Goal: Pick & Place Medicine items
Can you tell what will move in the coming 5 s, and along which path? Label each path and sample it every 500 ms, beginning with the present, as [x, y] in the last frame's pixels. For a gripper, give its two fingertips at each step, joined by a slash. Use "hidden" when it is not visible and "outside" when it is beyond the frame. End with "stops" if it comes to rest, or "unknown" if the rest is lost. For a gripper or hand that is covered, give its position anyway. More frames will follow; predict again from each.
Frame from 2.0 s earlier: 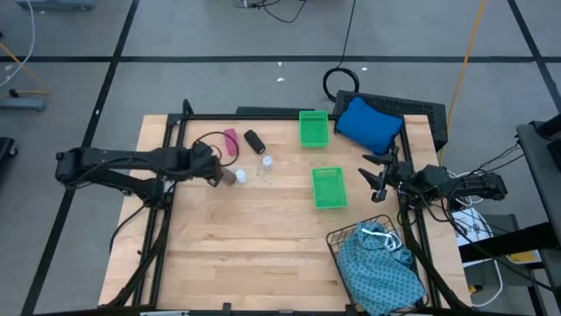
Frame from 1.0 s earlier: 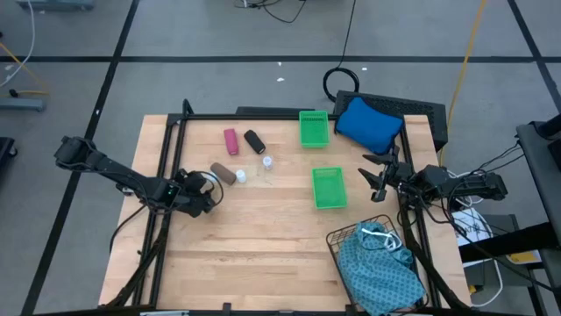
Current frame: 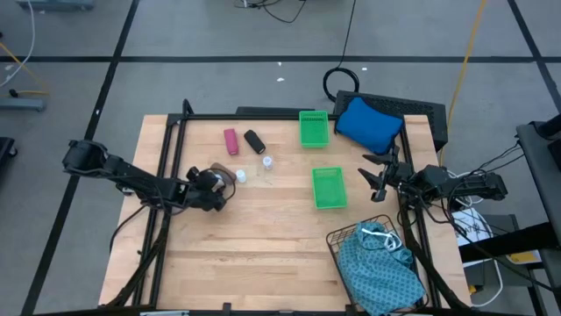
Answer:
small white medicine bottle: [216, 183] [218, 183] [234, 183] [260, 183] [282, 187] [286, 188] [287, 189] [287, 189] [291, 185] [313, 177] [322, 176]
robot's left gripper: [218, 178]/[226, 186] [222, 180]/[226, 185] [241, 182]/[245, 189] [266, 181]/[268, 189] [288, 187]/[289, 195] [290, 189]/[291, 197] [288, 190]/[289, 198] [289, 190]/[290, 198] [287, 187]/[288, 198] [278, 181]/[279, 193] [278, 176]/[280, 187]
robot's right gripper: [356, 171]/[360, 160] [356, 171]/[360, 160] [360, 167]/[362, 158] [366, 158]/[368, 150] [346, 160]/[350, 151] [291, 188]/[293, 176] [283, 198]/[284, 184] [283, 193]/[283, 185] [285, 188]/[286, 181] [309, 175]/[311, 169] [317, 180]/[320, 174]

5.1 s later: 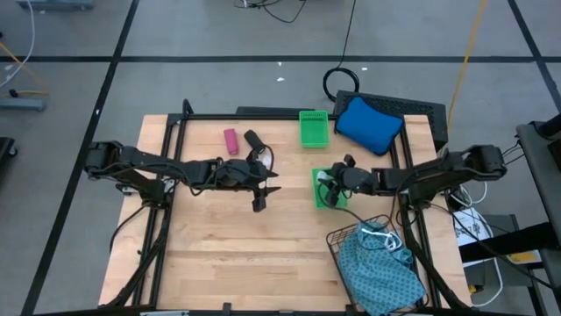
small white medicine bottle: hidden hidden hidden [241, 176] [241, 176] [241, 176] [242, 177] [245, 189] [247, 196] stops
brown bandage roll: hidden hidden hidden hidden [224, 173] hidden hidden hidden [234, 165] stops
robot's left gripper: [279, 176]/[281, 187] [279, 176]/[281, 187] [278, 177]/[280, 188] [257, 174]/[260, 183] [229, 175]/[236, 183] [235, 171]/[244, 184] [243, 173]/[251, 186] [250, 185]/[254, 198] [250, 196]/[253, 209] [249, 191]/[252, 205] [250, 192]/[253, 203]
robot's right gripper: [318, 177]/[321, 172] [317, 179]/[320, 173] [316, 181]/[322, 169] [323, 169]/[329, 157] stops

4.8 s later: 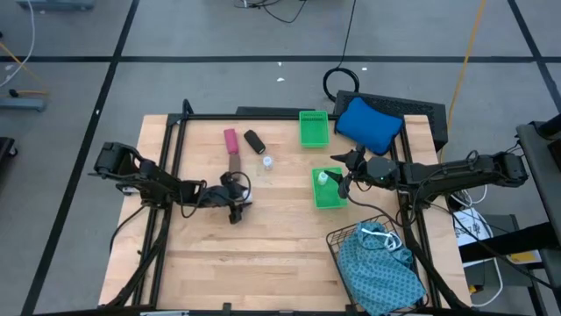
small white medicine bottle: [246, 196] [251, 195] [264, 194] [269, 195] [272, 198] [275, 198] [275, 198] [290, 189] [318, 183] [335, 182] [330, 185]
robot's left gripper: [250, 190]/[253, 204] [250, 193]/[252, 200] [264, 193]/[266, 200] [271, 192]/[272, 200] [274, 200]/[274, 208] [277, 201]/[278, 209] [277, 201]/[278, 209] [279, 199]/[280, 211] stops
robot's right gripper: [325, 169]/[331, 156] [324, 169]/[331, 156] [311, 171]/[317, 158] [279, 196]/[280, 181] [270, 206]/[269, 192] [272, 204]/[273, 190] [272, 202]/[273, 195] [283, 194]/[283, 187] [318, 184]/[320, 177] [330, 182]/[333, 176] [324, 187]/[326, 181]

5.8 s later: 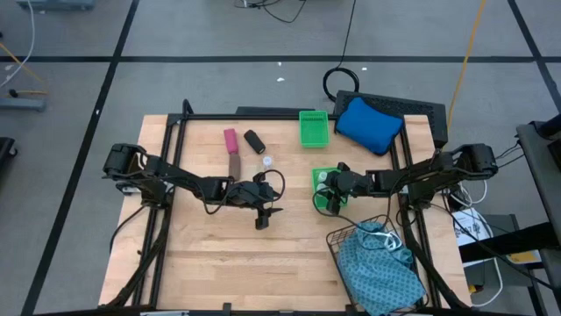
white-capped medicine bottle: [267, 162] [267, 162] [267, 162] [267, 162] [267, 162] [267, 162] [267, 163] [268, 164] [271, 173] [273, 184] [273, 192]
robot's left gripper: [282, 196]/[283, 209] [282, 196]/[283, 209] [277, 190]/[278, 203] [247, 164]/[252, 175] [245, 169]/[251, 179] [258, 170]/[265, 180] [265, 161]/[275, 174] [267, 163]/[275, 175] [270, 172]/[275, 179] [280, 189]/[282, 197] [278, 191]/[280, 199]
robot's right gripper: [317, 191]/[319, 184] [317, 192]/[319, 184] [318, 187]/[320, 178] [323, 179]/[325, 169] [322, 179]/[324, 169] [322, 179]/[324, 169] [322, 179]/[324, 169] [322, 179]/[324, 170] [322, 179]/[324, 170] [318, 178]/[320, 168] [295, 184]/[297, 171]

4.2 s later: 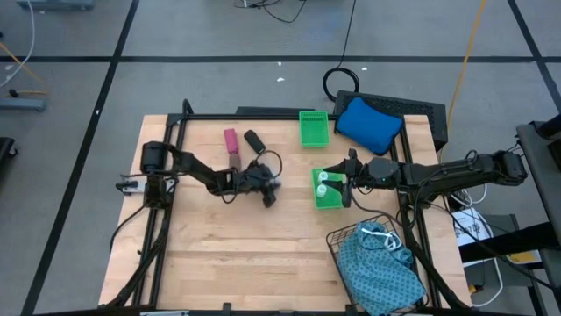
white-capped medicine bottle: [273, 179] [273, 187] [273, 193] [273, 194] [273, 195] [273, 195] [275, 193] [296, 186] [326, 181] [334, 183] [330, 186]
robot's left gripper: [275, 182]/[278, 188] [279, 191]/[281, 199] [278, 191]/[279, 199] [278, 194]/[280, 202] [278, 195]/[279, 203] [277, 195]/[279, 203] [278, 195]/[279, 203] [276, 186]/[277, 197] stops
robot's right gripper: [322, 179]/[324, 169] [309, 180]/[311, 171] [286, 189]/[288, 172] [272, 199]/[272, 184] [270, 200]/[271, 186] [270, 199]/[271, 188] [270, 196]/[270, 190] [293, 185]/[294, 178] [328, 182]/[330, 176] [330, 185]/[333, 179] [327, 188]/[329, 183]

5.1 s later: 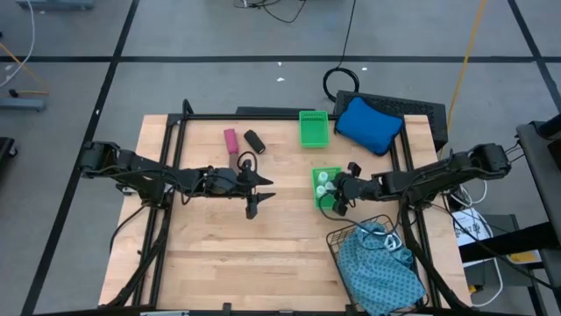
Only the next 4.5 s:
brown bandage roll: [234, 166] [234, 166] [234, 166] [234, 166] hidden [247, 167] [272, 172] [287, 176] stops
robot's left gripper: [274, 183]/[276, 194] [274, 183]/[276, 194] [271, 183]/[273, 193] [238, 170]/[245, 176] [228, 169]/[242, 175] [246, 177]/[254, 182] [285, 178]/[287, 185] stops
robot's right gripper: [327, 189]/[329, 183] [325, 193]/[330, 181] [327, 185]/[332, 173] [329, 180]/[334, 168] [327, 179]/[332, 167] [325, 179]/[330, 167] [314, 177]/[319, 165] [298, 176]/[301, 165] [289, 172]/[292, 163] [290, 166]/[292, 162]

